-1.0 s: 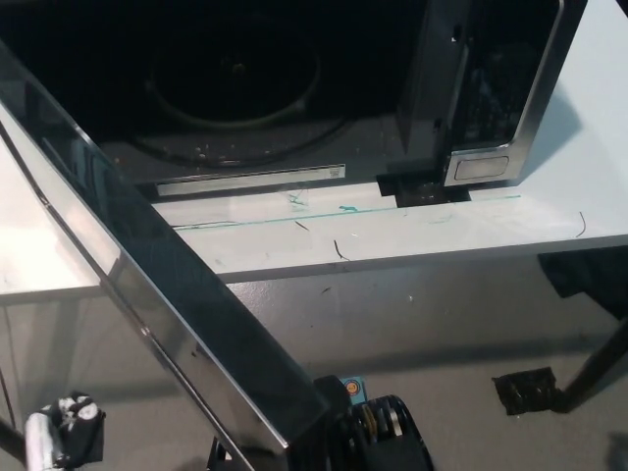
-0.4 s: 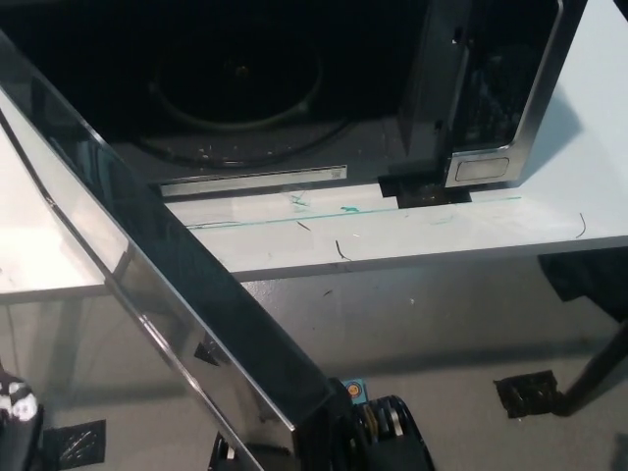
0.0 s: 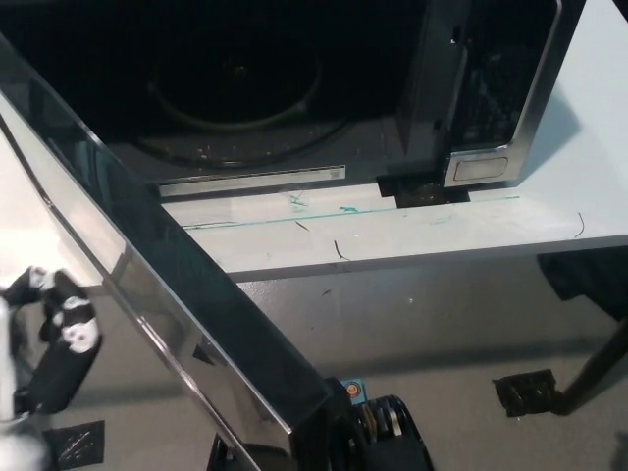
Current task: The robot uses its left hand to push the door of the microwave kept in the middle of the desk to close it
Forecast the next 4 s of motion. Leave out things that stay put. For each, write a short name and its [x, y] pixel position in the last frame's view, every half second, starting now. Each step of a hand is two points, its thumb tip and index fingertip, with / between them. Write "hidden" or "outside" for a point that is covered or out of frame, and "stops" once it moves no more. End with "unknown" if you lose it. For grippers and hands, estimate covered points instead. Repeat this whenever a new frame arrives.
black and steel microwave door: [168, 274] [211, 243] [257, 157] [239, 119] [234, 106] stops
left robot hand: [61, 274]/[48, 292] [167, 233]/[153, 245] [185, 150]/[171, 154] [193, 114]/[180, 119] [158, 154]/[143, 164] [127, 263]/[113, 278] [122, 356]/[110, 373] [106, 382]/[96, 398] [87, 388]/[77, 403]

